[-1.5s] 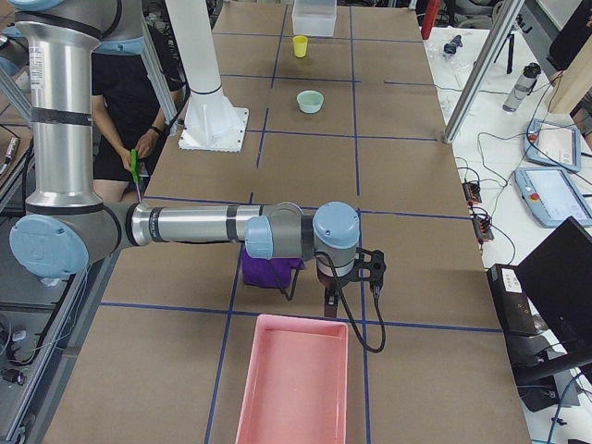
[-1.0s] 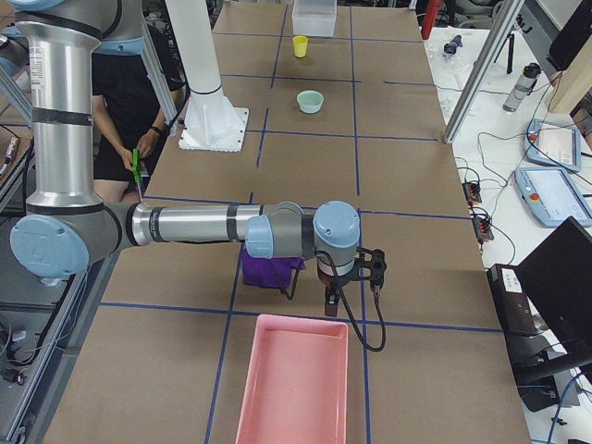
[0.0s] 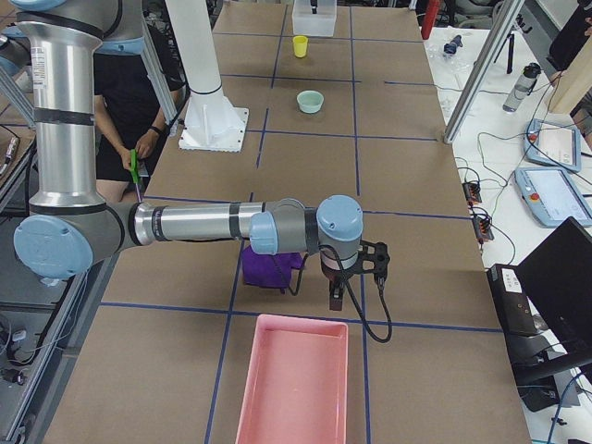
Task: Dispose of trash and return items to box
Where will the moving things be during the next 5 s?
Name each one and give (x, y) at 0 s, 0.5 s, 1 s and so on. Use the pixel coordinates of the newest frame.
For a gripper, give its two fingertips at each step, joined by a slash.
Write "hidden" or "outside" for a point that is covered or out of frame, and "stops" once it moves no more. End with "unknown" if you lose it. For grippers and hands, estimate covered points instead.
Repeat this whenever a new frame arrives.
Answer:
yellow cup: (300, 46) (300, 46) (300, 46) (300, 46) (300, 46) (300, 46) (299, 46) (299, 46) (300, 43) (306, 37) (318, 25)
robot's left gripper: (315, 11)/(314, 17) (308, 22)/(308, 27) (305, 31)/(305, 37) (305, 36)/(305, 43) (303, 37)/(303, 44) (299, 36)/(297, 43) (297, 39)/(296, 45) (298, 44)/(298, 45) (300, 42)/(300, 43) (302, 39)/(302, 39) (308, 33)/(308, 33)
robot's right gripper: (339, 271)/(336, 304) (341, 269)/(339, 302) (341, 268)/(339, 301) (340, 270)/(338, 302) (340, 269)/(338, 302) (338, 270)/(336, 303) (338, 271)/(336, 304) (338, 272)/(335, 305) (338, 269)/(336, 302) (338, 262)/(335, 293) (332, 250)/(329, 279)

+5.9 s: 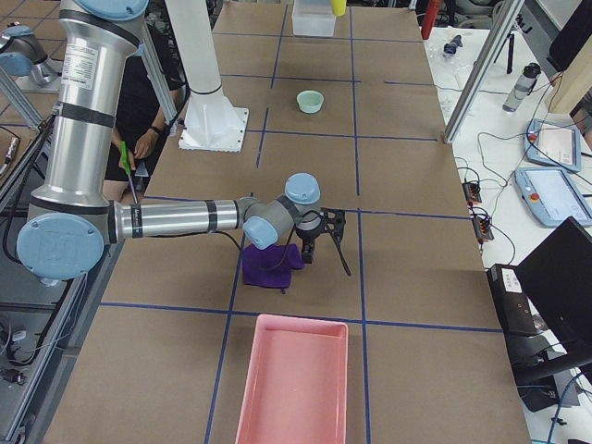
yellow cup: (339, 5) hidden hidden hidden hidden hidden hidden (315, 6) (314, 13) (314, 17) (314, 19)
purple cloth: (271, 266) (271, 266) (271, 266) (275, 259) (282, 244) (290, 230) (298, 219) (306, 214) (311, 217) (312, 223) (313, 229)
robot's left gripper: (338, 1)/(338, 1) outside outside outside outside outside outside (317, 5)/(317, 5) (314, 14)/(314, 14) (314, 16)/(313, 18) (322, 8)/(318, 14)
robot's right gripper: (314, 236)/(311, 261) (295, 240)/(293, 263) (276, 247)/(274, 269) (271, 252)/(270, 269) (273, 250)/(273, 252) (282, 231)/(282, 233) (298, 205)/(297, 207) (304, 201)/(304, 202) (308, 207)/(308, 208) (311, 210)/(311, 211) (312, 211)/(312, 213)

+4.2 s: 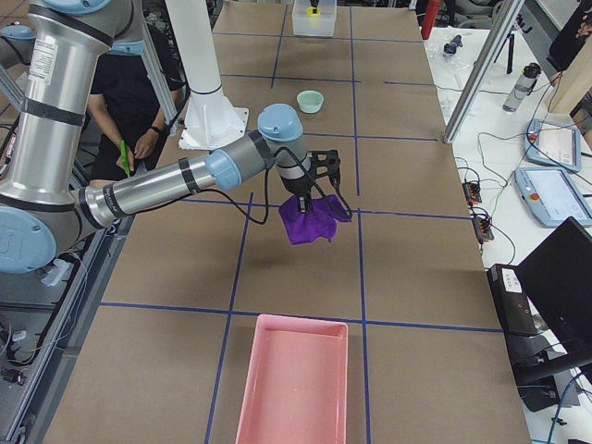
purple cloth: (312, 219) (312, 225) (313, 231) (313, 246) (308, 294) (303, 343) (300, 373) (299, 378) (298, 383) stops
robot's left gripper: (313, 16)/(313, 16) (316, 15)/(314, 18) (326, 1)/(321, 9) outside outside/(340, 5) (334, 25)/(334, 31) (323, 42)/(323, 47) (312, 67)/(315, 73) (307, 89)/(310, 96) (306, 94)/(309, 101) (307, 99)/(308, 100)
robot's right gripper: (309, 208)/(309, 210) (312, 210)/(312, 212) (312, 212)/(312, 214) (309, 233)/(310, 235) (305, 291)/(305, 293) (300, 340)/(300, 342) (302, 350)/(304, 364) (318, 315)/(319, 352) (332, 291)/(330, 326) (334, 275)/(333, 309) (335, 269)/(333, 303)

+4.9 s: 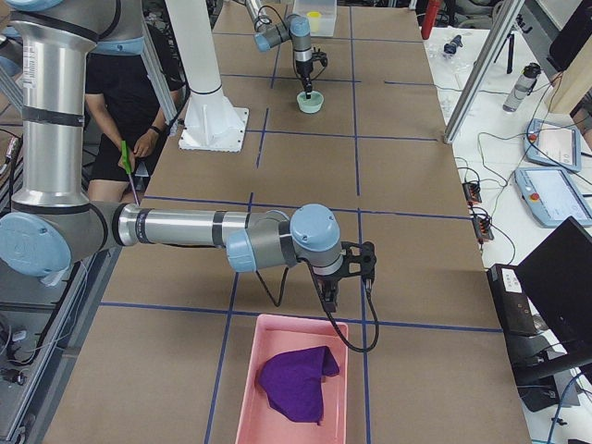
pale green bowl: (310, 102) (319, 86) (329, 70) (334, 47) (338, 20) (339, 2) (331, 6) (322, 11) stops
robot's left gripper: (306, 97)/(308, 101) (308, 96)/(308, 96) (325, 69)/(325, 70) (341, 41)/(341, 41) (345, 14)/(345, 15) outside outside outside outside outside outside

